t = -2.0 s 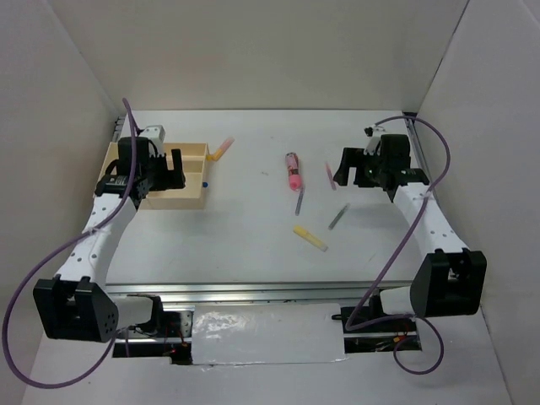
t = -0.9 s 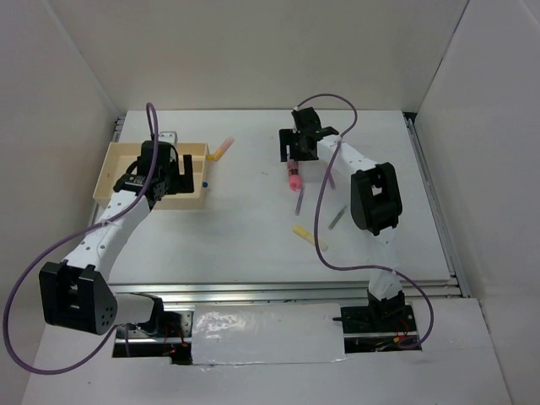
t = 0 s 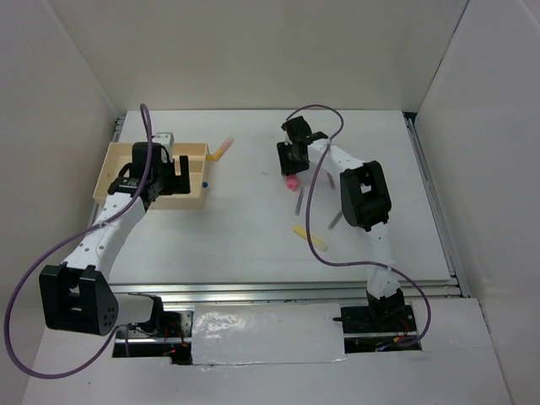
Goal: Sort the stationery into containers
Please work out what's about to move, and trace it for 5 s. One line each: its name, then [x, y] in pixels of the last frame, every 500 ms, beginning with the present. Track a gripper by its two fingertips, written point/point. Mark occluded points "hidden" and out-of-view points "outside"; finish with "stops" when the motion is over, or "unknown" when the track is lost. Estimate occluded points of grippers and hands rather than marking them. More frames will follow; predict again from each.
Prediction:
clear tube with pink cap: [291, 170] [266, 187] [254, 202] [246, 218] [243, 222] [242, 225] [241, 227] [235, 233] [195, 172] [172, 138] [170, 142]
robot's left gripper: [160, 184]/[187, 184] [173, 181]/[192, 198] [201, 201]/[205, 227] [223, 204]/[222, 231] [232, 210]/[229, 236] [231, 210]/[229, 233] [231, 216]/[228, 235] [225, 222]/[223, 240] [184, 178]/[189, 195] [158, 135]/[163, 152] [159, 132]/[161, 148]
robot's right gripper: [283, 174]/[294, 172] [263, 190]/[272, 187] [246, 215]/[250, 213] [241, 223]/[243, 224] [238, 227]/[240, 228] [236, 230]/[238, 232] [234, 233]/[237, 235] [236, 218]/[242, 221] [293, 156]/[300, 162] [293, 164]/[301, 169] [293, 165]/[301, 170]

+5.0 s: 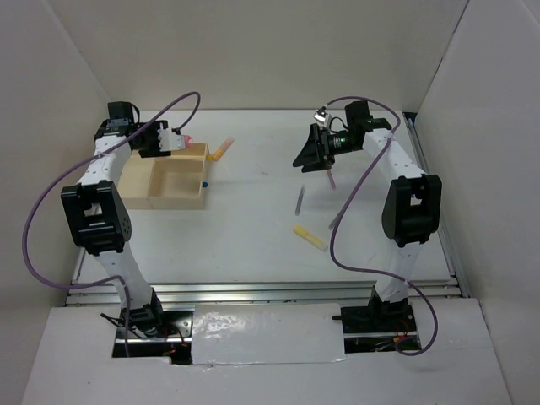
clear tube with pink cap: [170, 142] [179, 148] [184, 152] stops
orange highlighter: [223, 149] [223, 149] [223, 149] [223, 149] [223, 149] [223, 149] [223, 149] [223, 149] [225, 149] [234, 156] [240, 169]
robot's left gripper: [160, 132]/[162, 148] [167, 135]/[167, 151] [174, 135]/[174, 151] [173, 136]/[173, 154] [166, 118]/[169, 136] [222, 108]/[234, 121] [215, 131]/[232, 139] [218, 140]/[235, 148] [224, 145]/[240, 155] [242, 157]/[250, 163] [244, 174]/[248, 177]

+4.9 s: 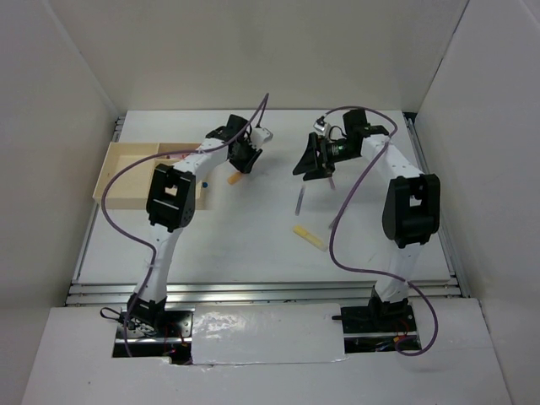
orange highlighter: [242, 170] [234, 163] [231, 161] [233, 157] [231, 154] [221, 153] [225, 154] [227, 154] [250, 161] [250, 190] [245, 210]
robot's left gripper: [246, 168]/[250, 172] [238, 166]/[243, 167] [230, 149]/[235, 149] [233, 148]/[236, 146] [230, 146]/[234, 143] [220, 143]/[224, 140] [225, 145]/[228, 142] [225, 144]/[229, 141] [184, 151]/[200, 155] [213, 194]/[214, 218] [229, 199]/[223, 219]
robot's right gripper: [294, 173]/[303, 178] [312, 171]/[324, 172] [287, 158]/[297, 153] [236, 168]/[248, 164] [232, 162]/[234, 162] [230, 162]/[239, 159] [220, 165]/[230, 163] [221, 162]/[224, 162] [247, 168]/[250, 166] [249, 201]/[249, 199] [243, 224]/[243, 224]

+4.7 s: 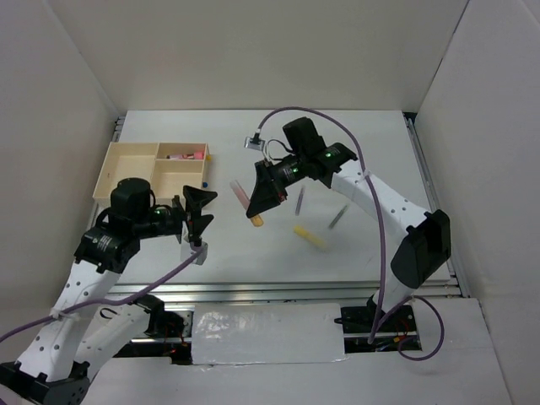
orange highlighter: [246, 203] [244, 213] [242, 223] [239, 228] [220, 221] [185, 193] [172, 174] [183, 169] [186, 175] hidden [186, 182]
robot's left gripper: [218, 194]/[215, 216] [232, 202]/[225, 221] [242, 207]/[236, 220] [238, 212]/[234, 219] [227, 219]/[224, 228] [165, 181]/[165, 190] [170, 170]/[168, 177] [180, 165]/[178, 172] [179, 174]/[178, 181] [181, 176]/[181, 184] [179, 154]/[180, 171]
robot's right gripper: [246, 214]/[246, 213] [243, 226]/[244, 227] [241, 230]/[241, 231] [239, 229]/[240, 230] [273, 164]/[277, 165] [312, 168]/[319, 169] [316, 172]/[323, 173] [324, 171]/[330, 172] [326, 171]/[332, 173] [325, 177]/[333, 177] [314, 204]/[323, 200]

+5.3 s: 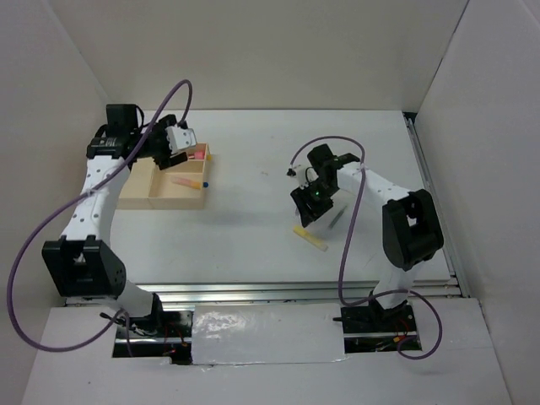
yellow highlighter: [310, 237] [310, 237] [292, 220] [277, 186] [265, 176] [243, 173] [204, 168] [184, 176] [185, 186] [185, 191] [185, 192]
robot's left gripper: [180, 134]/[186, 157] [189, 162]/[198, 184] [206, 179]/[217, 196] [251, 182]/[263, 193] [258, 183]/[271, 192] [258, 182]/[261, 183] [191, 154]/[192, 157] [171, 179]/[171, 182] [177, 184]/[176, 187] [181, 185]/[178, 195] [173, 125]/[182, 149]
robot's right gripper: [304, 225]/[313, 220] [305, 241]/[314, 233] [288, 218]/[291, 217] [268, 170]/[272, 170] [263, 173]/[266, 173] [256, 173]/[267, 175] [295, 153]/[309, 155] [310, 163]/[324, 166] [316, 173]/[331, 176] [309, 183]/[325, 185] [298, 193]/[312, 192]

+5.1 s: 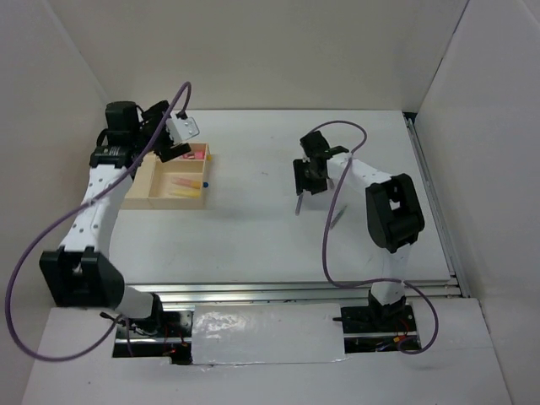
thin purple pen: [300, 200] [298, 199] [282, 194] [251, 169] [241, 169] [135, 133] hidden hidden hidden hidden [137, 155]
robot's left gripper: [169, 117]/[182, 143] [178, 137]/[195, 157] [217, 184]/[230, 196] [240, 166]/[251, 170] [252, 169]/[252, 169] [134, 134]/[134, 134] [135, 149]/[135, 149] [144, 156]/[144, 156] [136, 157]/[136, 157] [140, 154]/[141, 165] [117, 112]/[132, 131]
robot's right gripper: [298, 194]/[311, 193] [296, 193]/[302, 192] [283, 188]/[283, 188] [250, 158]/[250, 158] [247, 160]/[249, 160] [290, 151]/[303, 152] [312, 168]/[326, 170] [345, 178]/[362, 184] [345, 185]/[361, 190] [345, 189]/[362, 195] [348, 194]/[363, 201]

